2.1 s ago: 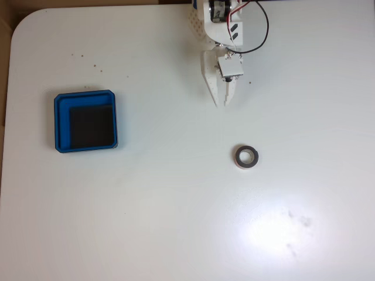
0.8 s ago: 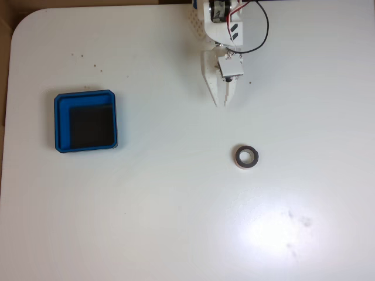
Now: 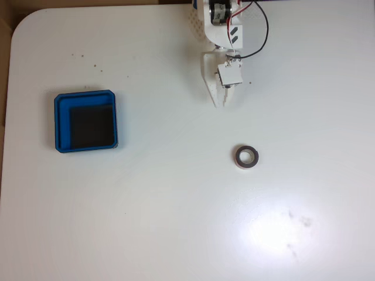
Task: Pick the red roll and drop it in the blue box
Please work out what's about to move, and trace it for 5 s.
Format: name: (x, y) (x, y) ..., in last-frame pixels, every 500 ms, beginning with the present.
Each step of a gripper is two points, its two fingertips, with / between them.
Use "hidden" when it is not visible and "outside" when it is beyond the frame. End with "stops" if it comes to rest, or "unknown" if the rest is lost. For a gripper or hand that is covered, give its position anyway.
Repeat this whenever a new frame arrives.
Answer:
gripper: (221, 108)/(221, 108) (224, 114)/(224, 114) (247, 133)/(247, 133) (259, 146)/(259, 146) (256, 144)/(256, 144) (251, 145)/(251, 145) (251, 152)/(251, 152) (251, 154)/(260, 156) (258, 154)/(267, 155) (254, 155)/(263, 156) (250, 155)/(258, 157)

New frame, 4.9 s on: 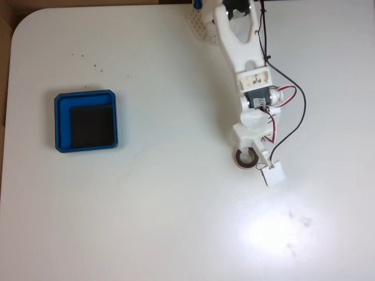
red tape roll: (247, 157) (247, 157) (247, 157) (244, 156) (244, 156) (244, 157) (240, 158) (238, 152) (226, 151) (166, 138) (114, 118)
gripper: (250, 155)/(258, 157) (250, 155)/(259, 157) (249, 155)/(265, 157) (250, 159)/(265, 162) (250, 159)/(265, 162) (250, 158)/(264, 161) (250, 158)/(250, 158) (248, 148)/(249, 148) (242, 152)/(243, 152) (176, 146)/(177, 147) (113, 119)/(113, 120)

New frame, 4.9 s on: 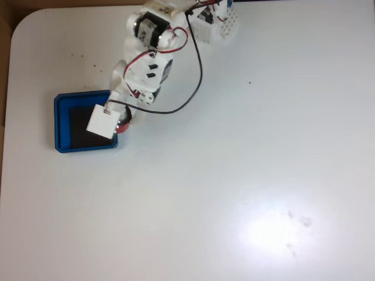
red tape roll: (119, 118) (96, 115) (83, 113) (78, 110) (78, 112) (82, 115) (90, 116) stops
gripper: (123, 126)/(124, 126) (98, 123)/(99, 124) (85, 124)/(85, 125) (80, 115)/(80, 115) (82, 119)/(82, 119) (83, 120)/(83, 120) (83, 120)/(85, 129) (83, 120)/(85, 129) (74, 109)/(75, 113) (84, 103)/(86, 106) (104, 90)/(105, 93)

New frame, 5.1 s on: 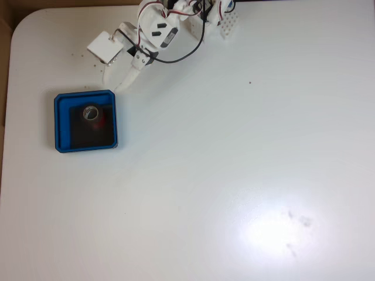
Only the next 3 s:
gripper: (104, 86)/(106, 89) (129, 84)/(131, 86) (146, 86)/(148, 88) (182, 104)/(186, 105) (222, 108)/(226, 108) stops

